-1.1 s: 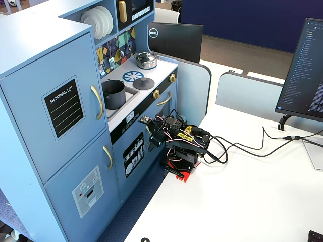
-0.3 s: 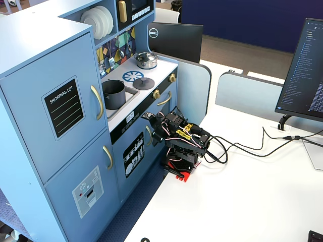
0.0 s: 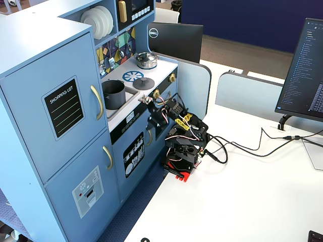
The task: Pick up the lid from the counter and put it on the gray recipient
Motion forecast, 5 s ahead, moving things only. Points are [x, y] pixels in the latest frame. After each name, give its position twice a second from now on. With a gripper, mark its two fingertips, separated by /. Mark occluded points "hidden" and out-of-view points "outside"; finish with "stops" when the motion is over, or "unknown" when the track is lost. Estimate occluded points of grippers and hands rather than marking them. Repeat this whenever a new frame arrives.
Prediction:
gray pot lid: [144, 84] [144, 84] [144, 84] [144, 84] [144, 84] [144, 84] [144, 83] [142, 82] [130, 81] [118, 80] [113, 82]
black robot gripper: [146, 129]/[148, 130] [139, 111]/[141, 112] [145, 85]/[146, 82] [141, 83]/[143, 81] [139, 83]/[141, 80] [137, 82]/[141, 80] [139, 82]/[144, 80] [138, 81]/[140, 79] [126, 79]/[128, 77] [113, 77]/[115, 75] [108, 80]/[111, 77]

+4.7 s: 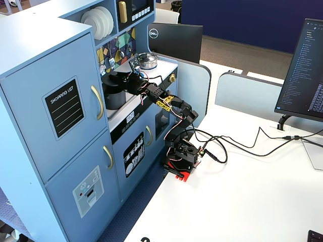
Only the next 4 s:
gray pot lid: [113, 79] [113, 84] [113, 86] stops
black robot gripper: [108, 77]/[111, 74] [108, 82]/[111, 79] [108, 84]/[111, 81] [108, 85]/[111, 82] [108, 87]/[114, 81] [108, 86]/[117, 80] [119, 103]/[127, 98] [133, 125]/[137, 122] [146, 146]/[148, 146]

